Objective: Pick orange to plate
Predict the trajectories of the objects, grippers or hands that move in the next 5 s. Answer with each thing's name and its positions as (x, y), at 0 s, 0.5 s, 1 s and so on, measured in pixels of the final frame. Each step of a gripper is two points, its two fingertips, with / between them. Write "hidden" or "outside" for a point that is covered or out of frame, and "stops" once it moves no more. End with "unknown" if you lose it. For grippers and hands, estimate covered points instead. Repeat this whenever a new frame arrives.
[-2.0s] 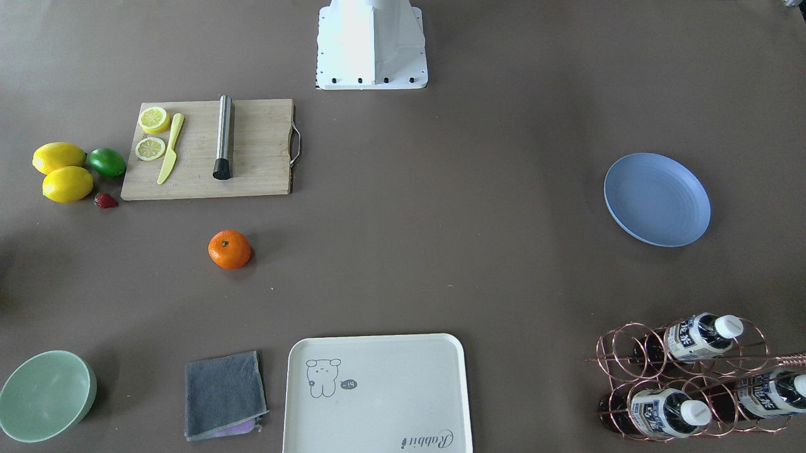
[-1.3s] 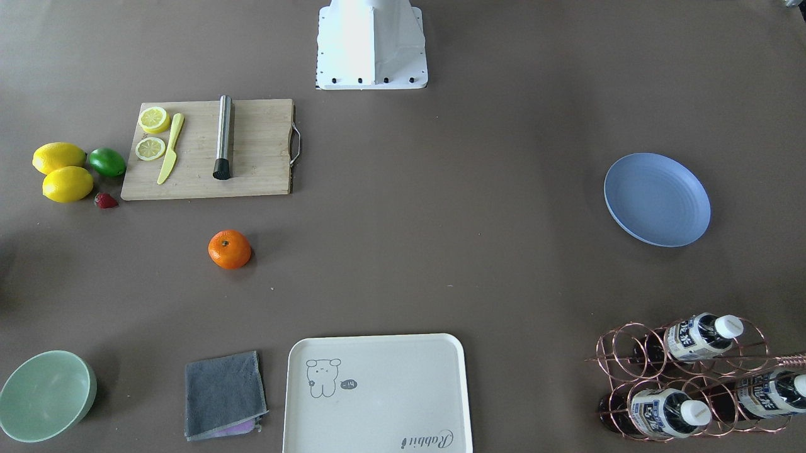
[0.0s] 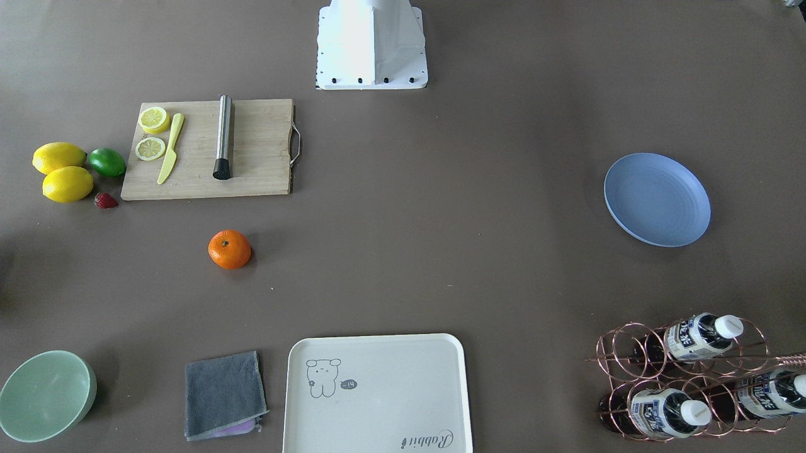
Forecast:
blue plate: (657, 200) (657, 200) (657, 200) (657, 200) (657, 200) (657, 200) (642, 200) (626, 201) (603, 201) (511, 191) (419, 182)
robot's left gripper: outside outside outside outside/(767, 167) (756, 198)/(719, 194) (734, 203)/(700, 199) (719, 204)/(691, 201) (699, 203)/(698, 203) (655, 198)/(653, 198) (558, 183)/(557, 183) (466, 179)/(465, 178)
robot's right gripper: outside outside outside outside outside outside outside outside outside (61, 193)/(5, 205) (168, 202)/(116, 212)

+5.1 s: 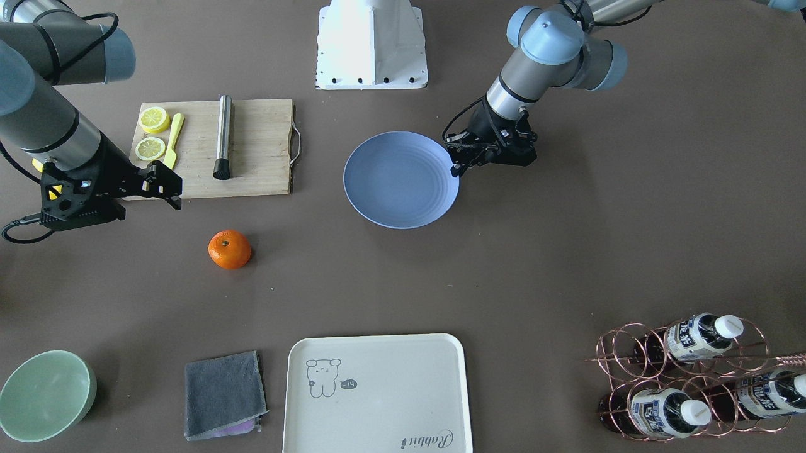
blue plate: (402, 180) (393, 178) (384, 177) (375, 175) stops
orange: (229, 249) (228, 250) (228, 250) (227, 250) (253, 235) (285, 214) (322, 186) (353, 163) (363, 157) stops
robot's left gripper: (455, 176)/(453, 176) (431, 169)/(430, 169) (428, 168)/(427, 168) (429, 168)/(420, 167) (446, 166)/(410, 163) (486, 177)/(447, 174) (538, 190)/(497, 187) (557, 194)/(516, 190) (559, 195)/(518, 191) (559, 194)/(519, 190) (618, 198)/(575, 193)
robot's right gripper: (179, 206)/(128, 215) (231, 224)/(183, 232) (244, 243)/(199, 249) (247, 250)/(204, 256) (263, 243)/(227, 249) (316, 207)/(279, 212) (351, 184)/(317, 188) (371, 164)/(338, 167) (381, 160)/(349, 164) (387, 160)/(346, 164) (306, 181)/(260, 188)

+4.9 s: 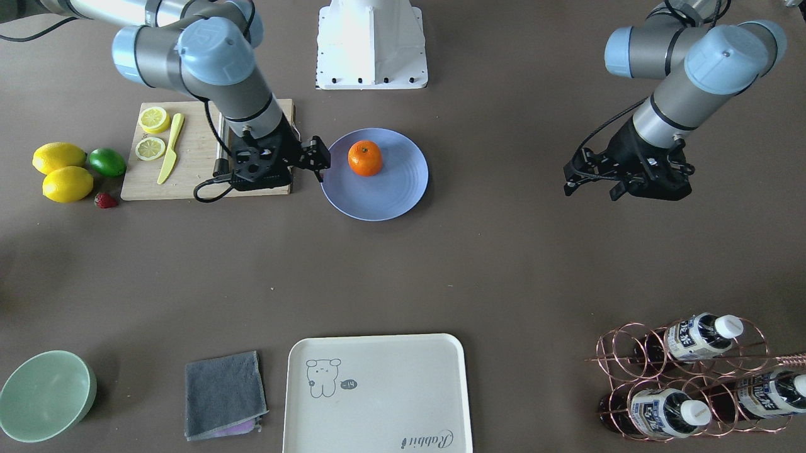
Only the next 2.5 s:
robot's left gripper: (607, 198)/(564, 193) (744, 187)/(697, 180) outside/(779, 143) outside stops
robot's right gripper: (321, 179)/(276, 185) (122, 193)/(70, 209) outside outside stops

